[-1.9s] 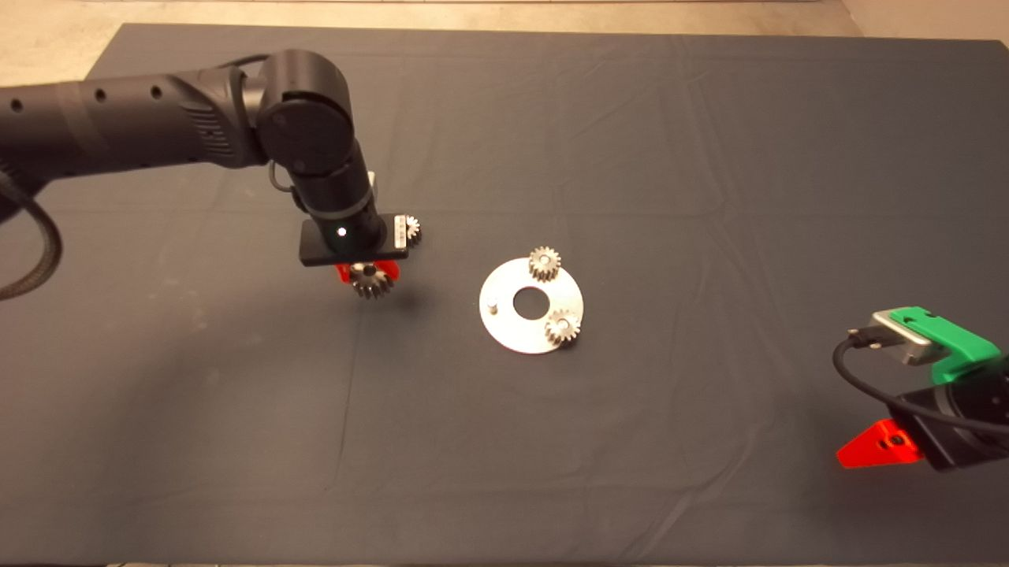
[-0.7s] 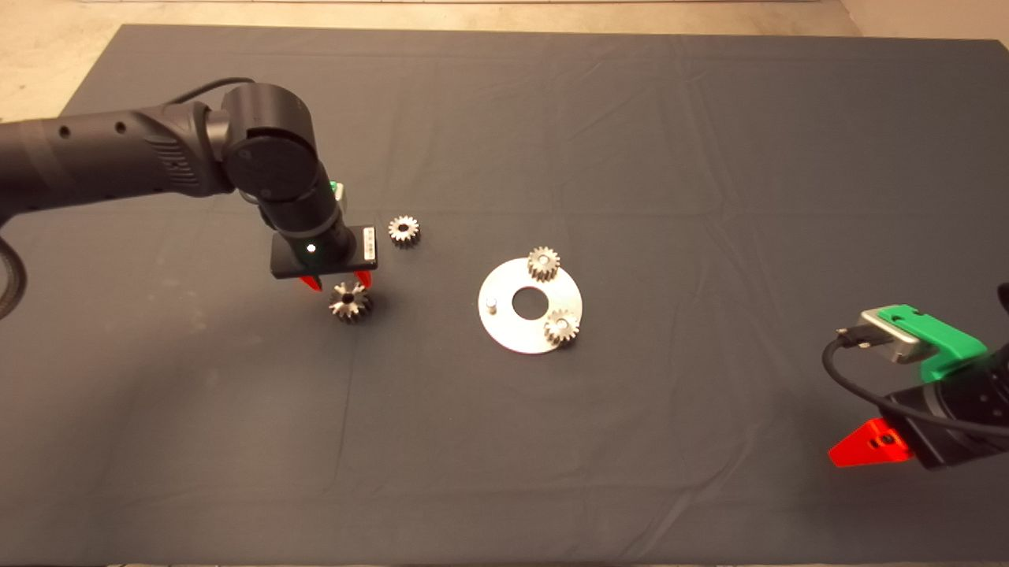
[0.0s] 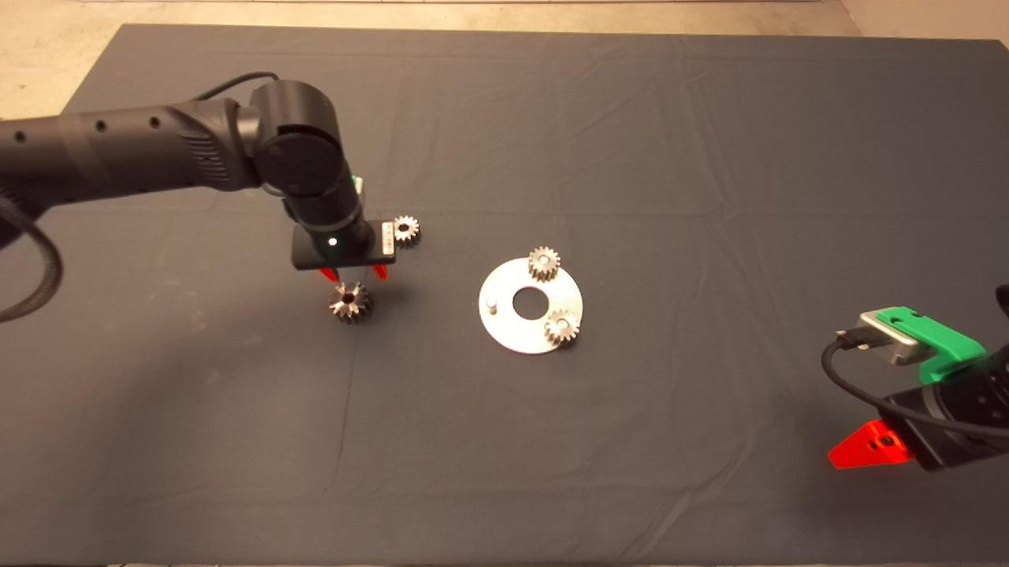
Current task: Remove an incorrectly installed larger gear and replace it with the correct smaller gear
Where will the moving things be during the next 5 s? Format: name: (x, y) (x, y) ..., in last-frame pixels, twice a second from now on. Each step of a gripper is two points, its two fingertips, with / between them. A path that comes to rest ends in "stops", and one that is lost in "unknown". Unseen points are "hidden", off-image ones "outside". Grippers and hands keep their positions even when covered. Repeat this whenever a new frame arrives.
robot's left gripper: (346, 280)/(381, 276) (373, 260)/(413, 257) (382, 250)/(424, 249) (384, 244)/(425, 243) (388, 237)/(428, 236) (385, 232)/(425, 231) (387, 232)/(424, 232) (395, 232)/(424, 232) (398, 232)/(421, 233) stops

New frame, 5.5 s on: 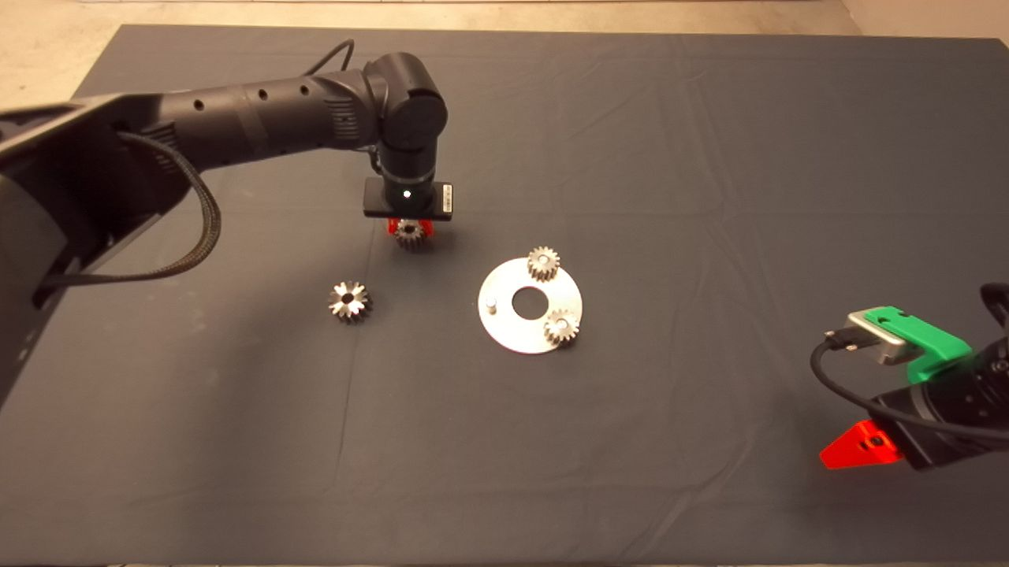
small steel gear: (411, 232) (420, 214) (453, 240) (484, 260) (500, 282) (503, 291) (500, 288) (498, 288) (495, 290) stops
robot's left gripper: (407, 232)/(422, 232) (418, 215)/(434, 216) (453, 243)/(469, 243) (483, 261)/(500, 260) (506, 289)/(521, 287) (497, 283)/(512, 282) (497, 282)/(512, 281) (496, 281)/(511, 279) (490, 284)/(505, 283) stops
robot's right gripper: (836, 464)/(909, 443) (835, 467)/(909, 447) (827, 471)/(900, 452) (815, 433)/(887, 419) (808, 408)/(877, 395) (794, 396)/(860, 382) (785, 401)/(849, 386) stops

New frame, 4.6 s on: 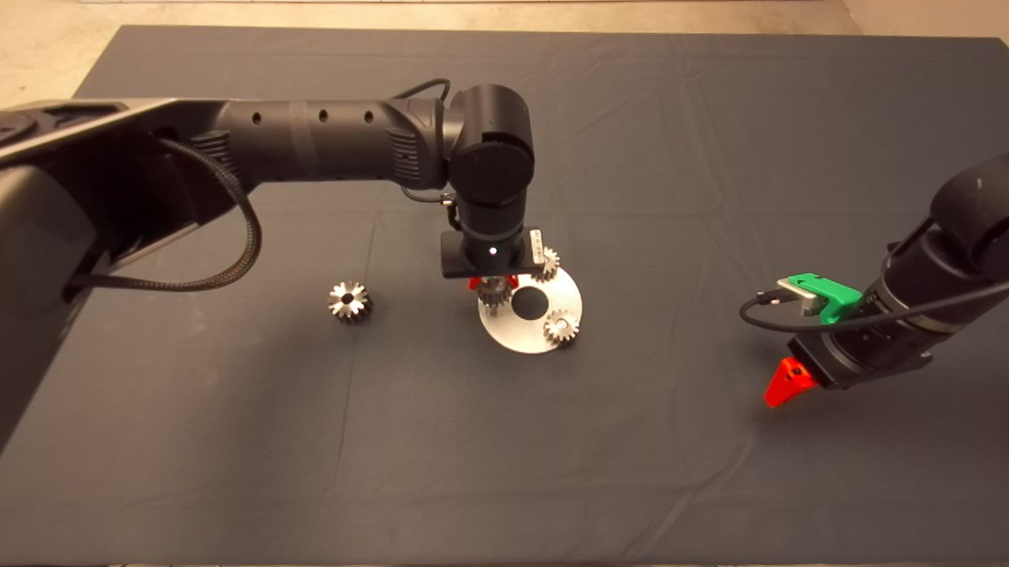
robot's left gripper: (490, 287)/(505, 286) (491, 291)/(507, 289) (491, 299)/(506, 298) (474, 297)/(489, 294) (471, 296)/(486, 294) (490, 303)/(506, 302) (491, 304)/(506, 303) (491, 303)/(506, 303) (491, 303)/(506, 303) (492, 290)/(507, 290) (492, 287)/(507, 287)

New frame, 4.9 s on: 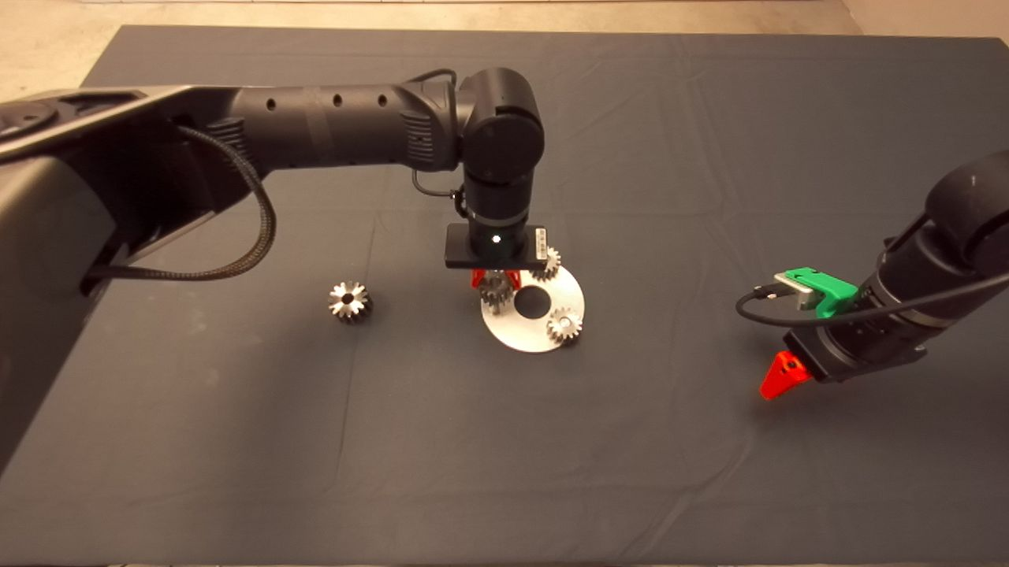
small steel gear: (497, 288) (495, 288) (491, 288) (489, 290) (491, 296) (493, 300) (495, 303) (496, 306) stops
robot's left gripper: (493, 287)/(507, 287) (492, 287)/(507, 287) (488, 286)/(502, 285) (486, 287)/(501, 286) (488, 293)/(502, 293) (489, 298)/(503, 297) (492, 304)/(507, 304) (492, 307)/(506, 306) (489, 307)/(507, 306) (488, 318)/(513, 316) (485, 317)/(513, 316)

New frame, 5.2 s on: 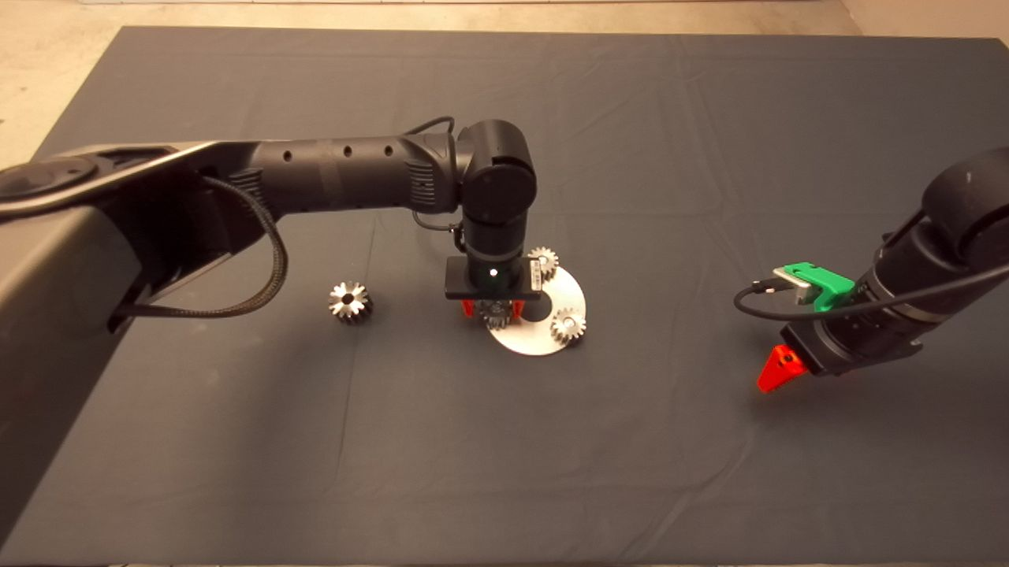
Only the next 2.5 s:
robot's left gripper: (482, 316)/(514, 315) (479, 307)/(517, 307) (480, 255)/(523, 255) (444, 243)/(490, 245) (365, 330)/(421, 341) (228, 423)/(292, 426)
robot's right gripper: (770, 390)/(834, 376) (770, 390)/(834, 376) (770, 388)/(834, 375) (777, 366)/(840, 342) (785, 407)/(853, 372) (728, 465)/(801, 424)

